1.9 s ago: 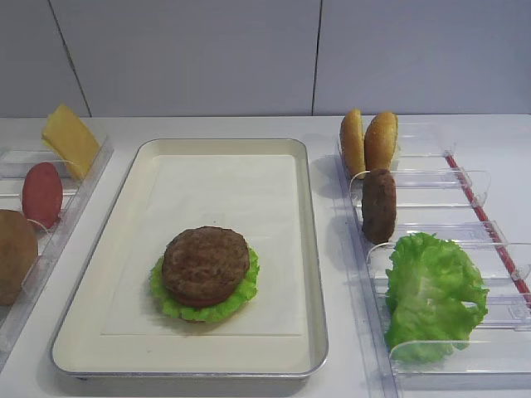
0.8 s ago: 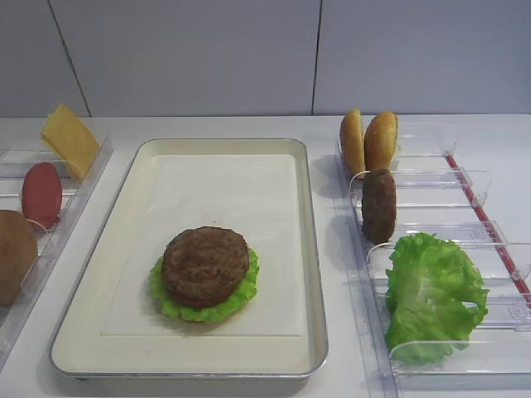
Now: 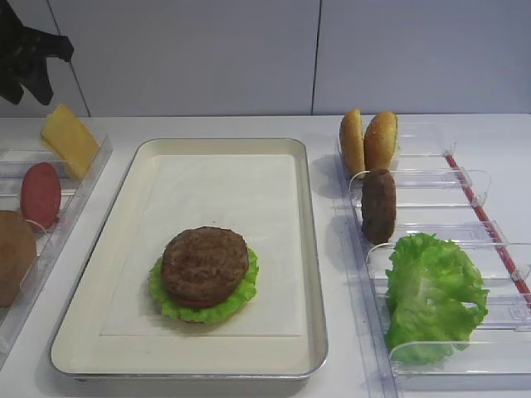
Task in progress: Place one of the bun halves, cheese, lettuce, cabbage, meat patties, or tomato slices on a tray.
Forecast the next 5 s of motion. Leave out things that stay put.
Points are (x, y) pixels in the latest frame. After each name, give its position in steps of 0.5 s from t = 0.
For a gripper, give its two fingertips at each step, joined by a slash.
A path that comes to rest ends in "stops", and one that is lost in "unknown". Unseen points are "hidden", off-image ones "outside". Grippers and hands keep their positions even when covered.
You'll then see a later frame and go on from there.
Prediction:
orange-yellow cheese slice: (71, 141) (71, 141) (70, 142) (62, 109) (87, 80) (123, 102) (161, 156) (198, 211) (211, 241) (204, 249) (202, 252)
robot's left gripper: (26, 98)/(50, 98) (45, 110)/(67, 110) (58, 123)/(75, 123) (59, 93)/(59, 93) (76, 45)/(76, 45) (122, 112)/(122, 112) (185, 190)/(185, 190) (200, 206)/(200, 206) (191, 232)/(191, 232) (179, 245)/(179, 245) (175, 246)/(179, 244)

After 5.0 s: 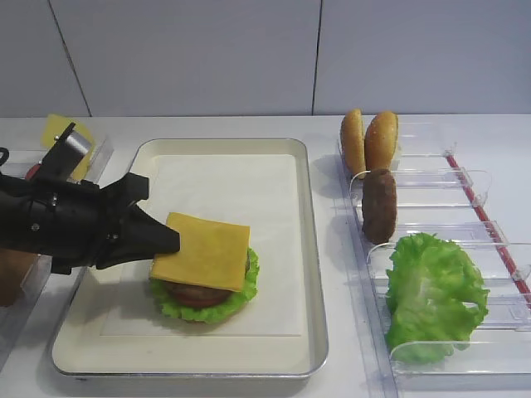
robot's left gripper: (175, 247)/(179, 243) (172, 255)/(186, 244) (161, 256)/(177, 246) (132, 230)/(151, 224) (21, 152)/(45, 154) outside outside outside stops

